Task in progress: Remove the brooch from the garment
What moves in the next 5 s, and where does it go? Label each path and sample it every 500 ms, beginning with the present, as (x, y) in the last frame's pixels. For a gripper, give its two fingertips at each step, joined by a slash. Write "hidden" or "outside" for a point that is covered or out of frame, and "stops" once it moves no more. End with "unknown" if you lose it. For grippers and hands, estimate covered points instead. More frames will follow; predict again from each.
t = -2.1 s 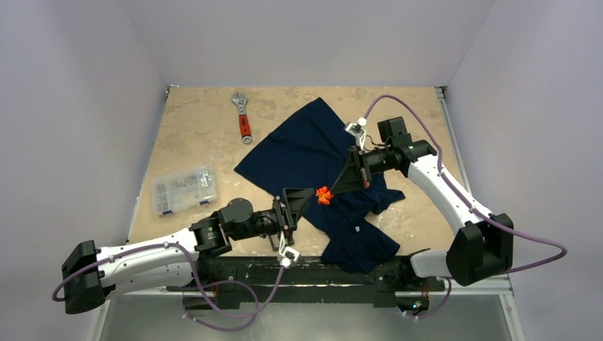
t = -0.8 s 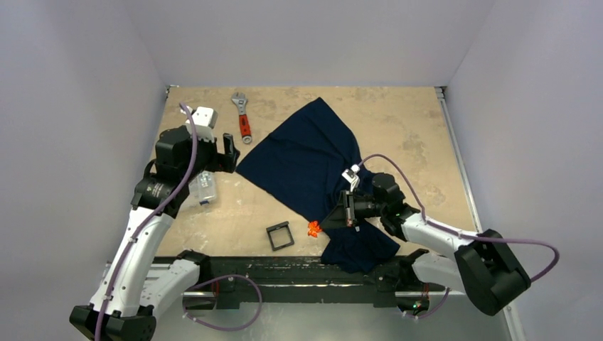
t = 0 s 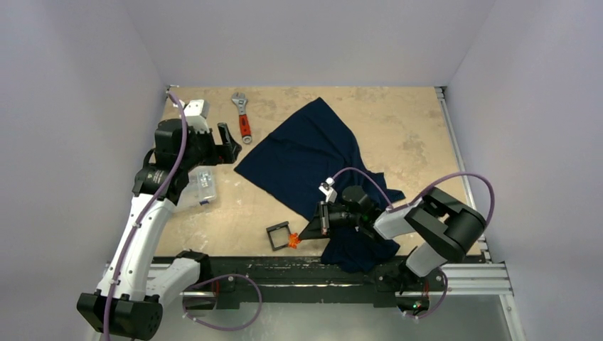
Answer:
orange flower brooch: (294, 240) (284, 236) stops
navy blue T-shirt: (321, 177) (321, 177) (321, 177) (321, 177) (321, 177) (321, 177) (321, 177) (321, 177) (321, 177) (326, 176) (340, 172)
robot's left gripper: (216, 148)/(240, 147) (215, 148)/(238, 146) (213, 150)/(236, 148) (212, 151)/(235, 148) (212, 152)/(235, 149) (214, 156)/(239, 159) (216, 140)/(240, 148) (213, 136)/(238, 144) (215, 129)/(240, 137) (218, 127)/(242, 134) (220, 126)/(243, 132)
robot's right gripper: (299, 238)/(299, 238) (286, 234)/(286, 234) (283, 233)/(283, 233) (282, 233)/(285, 235) (283, 231)/(291, 236) (301, 202)/(313, 206) (367, 146)/(387, 143) (380, 175)/(398, 171) (373, 183)/(388, 178) (386, 174)/(386, 174) (420, 133)/(420, 133)

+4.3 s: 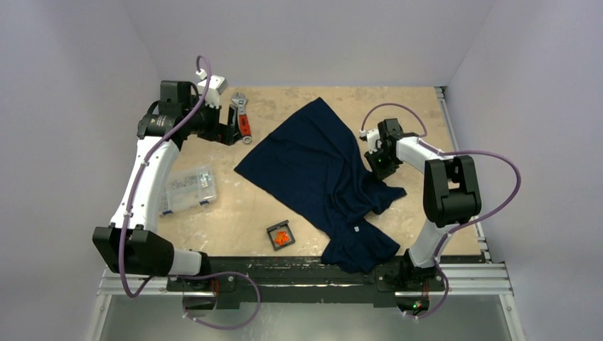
navy blue T-shirt: (321, 177) (335, 173) (349, 169) (357, 167) (360, 167) stops
robot's left gripper: (217, 129)/(242, 136) (220, 127)/(244, 133) (219, 125)/(243, 131) (222, 119)/(245, 125) (224, 117)/(247, 124) stops
robot's right gripper: (378, 181)/(380, 179) (417, 147)/(417, 147) (423, 114)/(424, 113) (417, 100)/(435, 89) (431, 119)/(437, 117) (432, 131)/(438, 129) (432, 117)/(447, 114) (444, 145)/(449, 145) (437, 150)/(443, 150) (433, 148)/(438, 148) (445, 143)/(448, 144)

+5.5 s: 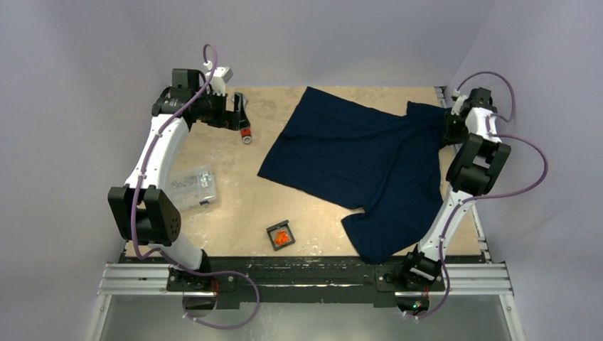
navy blue T-shirt: (364, 166) (364, 166) (364, 166) (364, 166) (364, 166) (357, 165) (347, 164) (341, 164) stops
robot's left gripper: (227, 120)/(249, 125) (227, 119)/(249, 124) (227, 117)/(249, 122) (262, 112)/(275, 126) (282, 125)/(287, 142) (277, 128)/(277, 147) (258, 126)/(258, 144) (248, 124)/(248, 143) stops
robot's right gripper: (442, 142)/(449, 143) (439, 145)/(446, 146) (446, 146)/(446, 146) (456, 145)/(456, 145) (456, 145)/(456, 145) (456, 146)/(456, 146) (442, 142)/(442, 142) (432, 122)/(443, 118) (419, 168)/(423, 168) (414, 171)/(420, 171) (415, 164)/(417, 164)

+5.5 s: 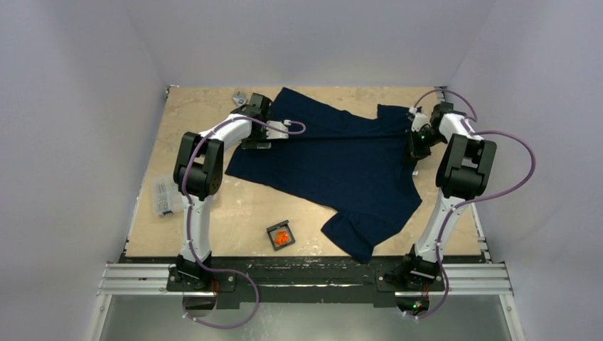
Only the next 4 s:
robot's left gripper: (246, 124)/(246, 144) (237, 124)/(238, 144) (237, 124)/(238, 144) (236, 124)/(238, 145) (236, 124)/(238, 145) (238, 117)/(244, 140) (241, 100)/(253, 123) (241, 110)/(260, 125) (202, 106)/(225, 107)
robot's right gripper: (401, 162)/(403, 163) (423, 134)/(428, 134) (412, 140)/(415, 140) (390, 137)/(394, 137) (394, 126)/(408, 125) (396, 111)/(401, 110) (396, 110)/(401, 108) (389, 95)/(409, 86) (421, 43)/(452, 33)

